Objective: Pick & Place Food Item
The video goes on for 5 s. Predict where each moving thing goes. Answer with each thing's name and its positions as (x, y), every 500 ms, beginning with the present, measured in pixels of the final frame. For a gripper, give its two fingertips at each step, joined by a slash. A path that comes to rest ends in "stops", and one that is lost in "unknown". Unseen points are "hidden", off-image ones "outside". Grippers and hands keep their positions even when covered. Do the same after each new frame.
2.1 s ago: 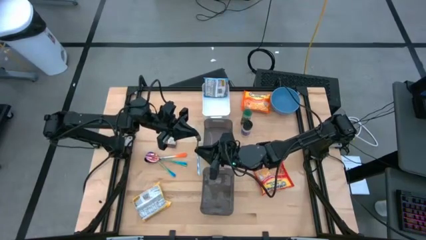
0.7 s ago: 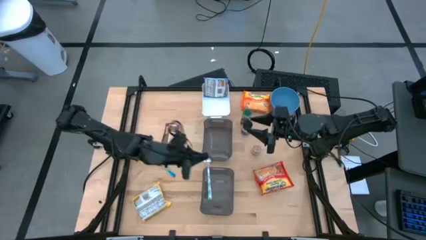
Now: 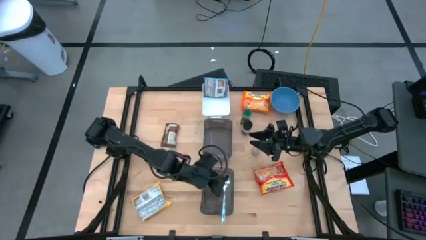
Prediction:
silver spoon with light blue handle: (224, 199) (220, 193) (211, 191) (212, 189) (212, 193) (212, 192) stops
robot's left gripper: (226, 181)/(226, 181) (222, 174)/(223, 174) (217, 172)/(217, 172) (219, 171)/(219, 171) (219, 177)/(219, 177) (225, 180)/(225, 180) (221, 178)/(221, 178) (222, 176)/(222, 176) (224, 174)/(226, 177) (231, 172)/(234, 176) (223, 136)/(227, 141)

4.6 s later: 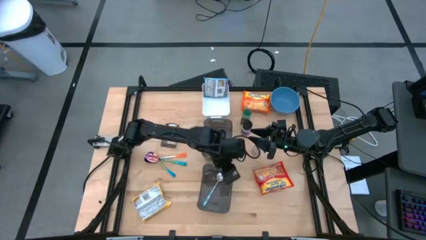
robot's left gripper: (230, 169)/(233, 174) (217, 123)/(221, 129) (171, 99)/(177, 104) (181, 128)/(184, 132) (179, 127)/(178, 133) (170, 126)/(172, 130) (158, 135)/(161, 137) (156, 139)/(160, 141) (160, 142)/(164, 144) (162, 142)/(165, 144) (163, 143)/(165, 143)
robot's right gripper: (249, 137)/(250, 131) (249, 137)/(250, 131) (249, 136)/(250, 130) (249, 127)/(251, 122) (249, 117)/(252, 114) (239, 119)/(243, 118) (233, 123)/(235, 119) stops

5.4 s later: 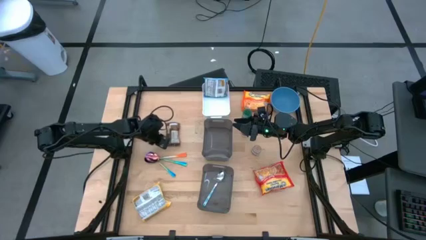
small brown snack packet: (173, 134) (180, 136) (185, 125) (190, 113) (190, 114) (190, 114) (190, 114) (191, 115) (195, 117) (203, 123) (212, 128)
robot's left gripper: (167, 142)/(167, 142) (176, 141)/(176, 141) (184, 120)/(184, 120) (185, 116)/(185, 116) (186, 116)/(186, 116) (186, 117)/(186, 117) (187, 116)/(187, 115) (187, 115)/(187, 115) (186, 108)/(186, 109) (182, 99)/(185, 102) (182, 101)/(185, 104)
robot's right gripper: (232, 123)/(233, 120) (231, 126)/(231, 120) (217, 126)/(218, 114) (199, 132)/(199, 119) (193, 127)/(194, 116) (194, 119)/(195, 113) (195, 117)/(195, 115) (195, 114)/(195, 114) (197, 113)/(197, 113) (207, 120)/(207, 120) (215, 125)/(215, 125)

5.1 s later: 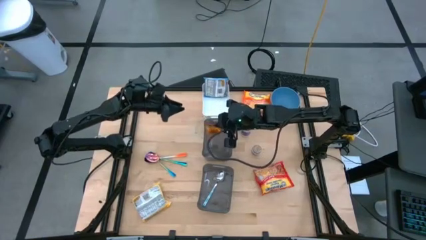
small brown snack packet: (214, 129) (219, 130) (222, 129) (224, 129) (223, 127) stops
robot's left gripper: (183, 105)/(185, 108) (185, 111)/(186, 115) (185, 111)/(187, 115) (185, 111)/(187, 115) (185, 111)/(187, 115) (185, 112)/(187, 116) (186, 112)/(187, 116) (185, 113)/(187, 117) (182, 117)/(184, 122) (176, 123)/(178, 127) (158, 127)/(160, 132)
robot's right gripper: (215, 125)/(215, 125) (218, 125)/(218, 125) (222, 124)/(222, 124) (223, 122)/(223, 122) (223, 121)/(223, 121) (223, 122)/(223, 122) (223, 122)/(223, 122) (222, 124)/(223, 121) (222, 125)/(224, 119) (224, 118)/(226, 112) (224, 110)/(228, 104)

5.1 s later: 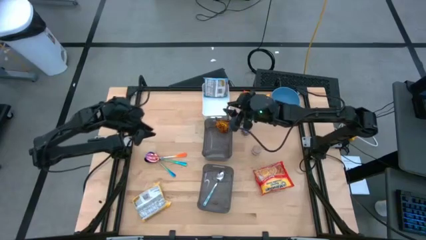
robot's left gripper: (155, 130)/(157, 134) (139, 142)/(143, 146) (141, 142)/(147, 145) (145, 143)/(151, 147) (146, 155)/(152, 158) (147, 154)/(153, 157) (153, 152)/(158, 156) (180, 150)/(183, 156) (176, 160)/(177, 167) (172, 158)/(171, 166) (171, 160)/(170, 168)
robot's right gripper: (223, 110)/(227, 105) (210, 125)/(212, 120) (201, 135)/(203, 130) (202, 143)/(204, 137) (203, 147)/(204, 141) (203, 144)/(204, 139) (203, 142)/(204, 137) (203, 139)/(204, 134) stops

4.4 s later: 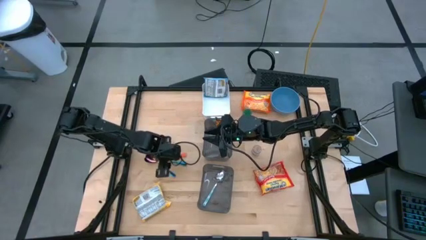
iridescent spoon with teal handle: (166, 160) (166, 160) (166, 160) (167, 160) (168, 161) (170, 162) (175, 163) (178, 163) stops
robot's left gripper: (171, 158)/(171, 166) (171, 160)/(170, 168) (172, 160)/(172, 167) (172, 163)/(172, 164) (172, 164)/(172, 164) (176, 160)/(176, 161) (182, 160)/(182, 161) (186, 162)/(185, 162) (189, 163)/(189, 163) stops
robot's right gripper: (203, 138)/(204, 133) (203, 138)/(204, 133) (203, 138)/(204, 133) (203, 138)/(204, 133) (203, 138)/(204, 133) (203, 139)/(203, 133) (207, 151)/(206, 143) (206, 150)/(205, 142) (205, 154)/(203, 147) (203, 156)/(201, 148) (202, 153)/(201, 151)

